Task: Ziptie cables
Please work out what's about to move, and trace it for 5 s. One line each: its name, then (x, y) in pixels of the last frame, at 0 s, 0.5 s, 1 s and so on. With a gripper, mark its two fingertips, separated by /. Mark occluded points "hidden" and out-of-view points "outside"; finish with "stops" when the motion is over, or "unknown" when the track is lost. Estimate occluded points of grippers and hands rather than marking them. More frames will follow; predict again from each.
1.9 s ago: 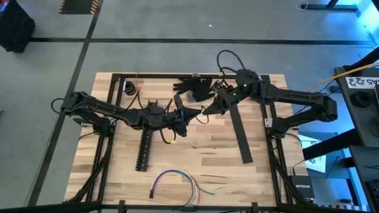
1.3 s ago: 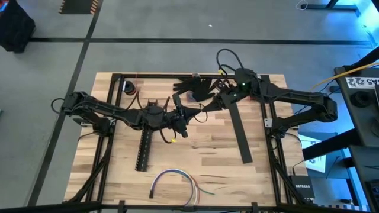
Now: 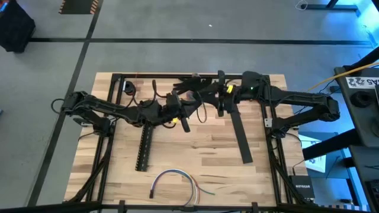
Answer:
black zip tie: (201, 110) (200, 110) (197, 115) (195, 122) (193, 118) (190, 115) (190, 113) (190, 112) (190, 111) stops
robot's left gripper: (201, 103)/(201, 103) (201, 102)/(201, 102) (201, 104)/(201, 104) (199, 101)/(199, 101) (194, 89)/(194, 89) (194, 88)/(194, 88) (194, 86)/(194, 86) (194, 86)/(194, 86) (195, 88)/(195, 88) (195, 88)/(195, 88) (195, 85)/(195, 85)
robot's right gripper: (198, 99)/(198, 93) (197, 95)/(198, 88) (196, 95)/(196, 95) (202, 92)/(202, 91) (197, 120)/(194, 114) (194, 115)/(193, 111) (194, 120)/(193, 116) (189, 123)/(187, 120) stops

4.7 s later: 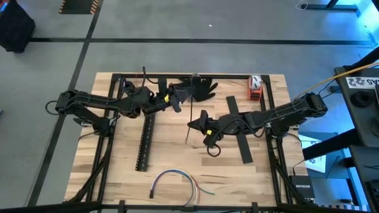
black zip tie: (191, 111) (191, 106) (192, 101) (191, 99) stops
robot's left gripper: (195, 87)/(195, 87) (194, 83)/(194, 83) (188, 82)/(188, 82) (189, 83)/(189, 83) (190, 88)/(190, 88) stops
robot's right gripper: (188, 125)/(188, 124) (188, 120)/(188, 120) (196, 102)/(196, 102) (192, 109)/(192, 109) stops

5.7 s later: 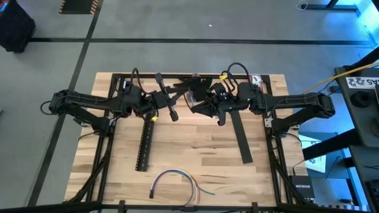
black zip tie: (188, 101) (190, 104) (191, 105) (191, 105) (191, 104) (193, 107) (195, 116) (197, 126) (200, 127) stops
robot's left gripper: (189, 88)/(189, 88) (189, 90)/(189, 90) (189, 91)/(189, 91) (189, 91)/(189, 91) (187, 86)/(187, 86) (187, 81)/(187, 81) (185, 95)/(185, 95) (190, 114)/(191, 114) (195, 121)/(195, 122) (196, 118)/(197, 119) (201, 113)/(201, 114)
robot's right gripper: (192, 109)/(192, 109) (192, 111)/(192, 111) (192, 114)/(192, 114) (194, 113)/(194, 113) (196, 116)/(196, 116) (198, 121)/(198, 121) (202, 123)/(202, 123) (203, 133)/(203, 133) (207, 134)/(207, 134) stops

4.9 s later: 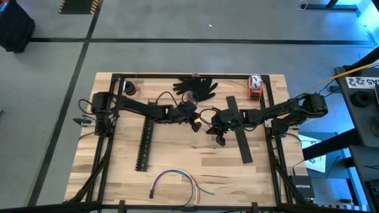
black zip tie: (202, 126) (199, 124) (198, 123) (193, 121) (190, 117) (188, 116) (195, 118) (200, 120) (198, 116) (194, 111) (192, 110)
robot's left gripper: (200, 115)/(200, 115) (197, 111)/(197, 111) (198, 111)/(198, 111) (194, 107)/(194, 107) (189, 107)/(189, 107) (191, 109)/(191, 109) (192, 105)/(192, 105) (192, 104)/(192, 105) (191, 96)/(192, 101) (193, 90)/(194, 95) (193, 89)/(194, 92)
robot's right gripper: (207, 133)/(207, 133) (202, 133)/(202, 133) (198, 133)/(198, 133) (194, 131)/(194, 131) (195, 127)/(195, 126) (206, 112)/(206, 105) (204, 111)/(203, 104) (193, 110)/(193, 108) (193, 106)/(193, 106) (191, 98)/(191, 98) (190, 97)/(190, 97)

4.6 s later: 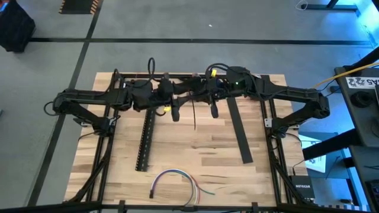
robot's left gripper: (192, 89)/(194, 95) (193, 90)/(194, 92) (193, 89)/(193, 89) (191, 83)/(191, 83) (185, 79)/(185, 79) (184, 79)/(184, 79) (183, 79)/(183, 79) (183, 76)/(183, 76) (190, 83)/(190, 83) (192, 89)/(192, 89) (192, 89)/(192, 89)
robot's right gripper: (191, 98)/(191, 98) (190, 97)/(190, 97) (190, 97)/(190, 97) (209, 99)/(208, 92) (202, 111)/(199, 108) (197, 114)/(195, 112) (195, 119)/(192, 117) (191, 125)/(191, 124) (186, 114)/(186, 114) stops

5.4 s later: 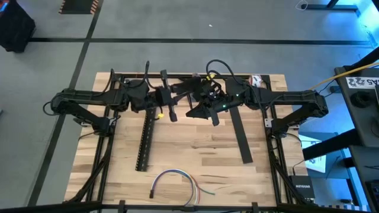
black zip tie: (190, 104) (191, 105) (191, 105) (191, 103) (192, 106) (195, 108) (195, 107) (191, 108) (190, 108) (189, 107) (188, 115)
robot's left gripper: (192, 91)/(192, 91) (192, 94)/(192, 94) (193, 98)/(193, 98) (193, 98)/(193, 98) (195, 101)/(195, 101) (197, 102)/(197, 102) (197, 101)/(197, 101) (195, 105)/(195, 105) (192, 107)/(192, 107) (192, 107)/(192, 107) (190, 118)/(190, 118)
robot's right gripper: (187, 115)/(187, 115) (186, 114)/(186, 114) (186, 110)/(186, 110) (188, 110)/(188, 109) (201, 97)/(201, 93) (194, 101)/(192, 97) (191, 105)/(191, 104) (194, 92)/(194, 92) (201, 82)/(201, 82) (207, 84)/(206, 82) (226, 111)/(225, 105)

